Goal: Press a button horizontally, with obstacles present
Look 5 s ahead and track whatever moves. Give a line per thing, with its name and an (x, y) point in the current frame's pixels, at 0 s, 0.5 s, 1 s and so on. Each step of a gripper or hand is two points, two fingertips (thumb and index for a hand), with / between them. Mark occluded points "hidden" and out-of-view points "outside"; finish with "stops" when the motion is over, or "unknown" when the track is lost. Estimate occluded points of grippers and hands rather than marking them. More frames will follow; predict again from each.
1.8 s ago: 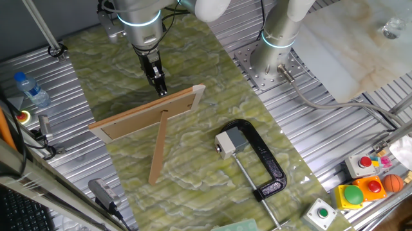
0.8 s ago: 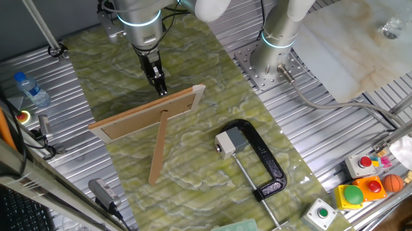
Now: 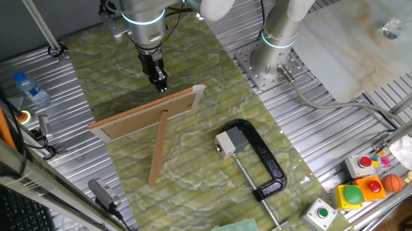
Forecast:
gripper: (163, 90)/(161, 88) (161, 85)/(158, 82) (161, 85)/(158, 82) (161, 84)/(158, 82) (161, 84)/(158, 82) (160, 84)/(158, 81) (159, 84)/(157, 81) (158, 83)/(155, 81) (158, 81)/(155, 79) stops

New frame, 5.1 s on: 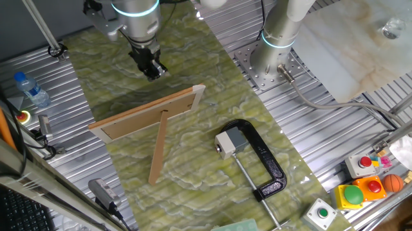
gripper: (159, 78)/(156, 76) (161, 85)/(158, 83) (162, 91)/(159, 89) (172, 108)/(169, 105) (178, 119)/(174, 116) (177, 120)/(174, 117) (177, 120)/(174, 117) (177, 119)/(174, 116) (177, 119)/(174, 117) (176, 123)/(174, 120) (187, 128)/(185, 125)

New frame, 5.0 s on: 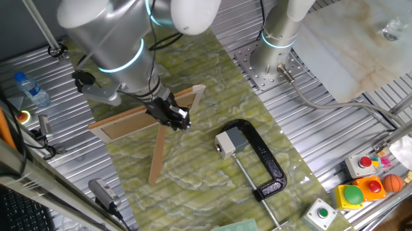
gripper: (187, 128)/(185, 125) (192, 129)/(192, 126) (193, 129)/(193, 126) (194, 129)/(194, 125) (195, 128)/(194, 125) (195, 128)/(195, 125) (196, 126)/(196, 123) (198, 126)/(197, 123) (199, 128)/(198, 125) stops

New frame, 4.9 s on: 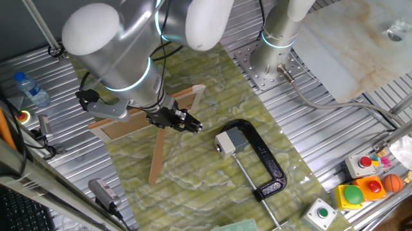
gripper: (200, 130)/(199, 127) (203, 130)/(202, 126) (222, 146)/(221, 142) (225, 142)/(224, 139) (226, 140)/(226, 137) (226, 140)/(226, 136) (229, 139)/(229, 136) (238, 133)/(237, 131) (238, 135)/(236, 132) (233, 138)/(232, 135) (232, 138)/(230, 135)
human hand: outside outside outside outside (300, 192)/(287, 178) (288, 188)/(277, 174) (288, 186)/(277, 174) (289, 184)/(277, 174) stops

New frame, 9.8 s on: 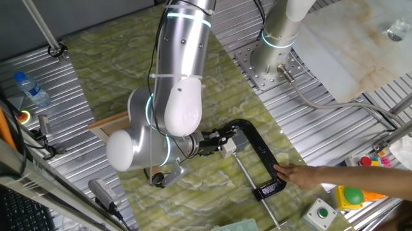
gripper: (236, 132)/(235, 129) (236, 132)/(235, 129) (237, 132)/(235, 129) (238, 133)/(236, 130) (238, 134)/(236, 131) (238, 135)/(236, 132) (234, 134)/(233, 131) (231, 133)/(229, 130) (230, 127)/(230, 124) (235, 124)/(234, 120) (236, 127)/(235, 124)

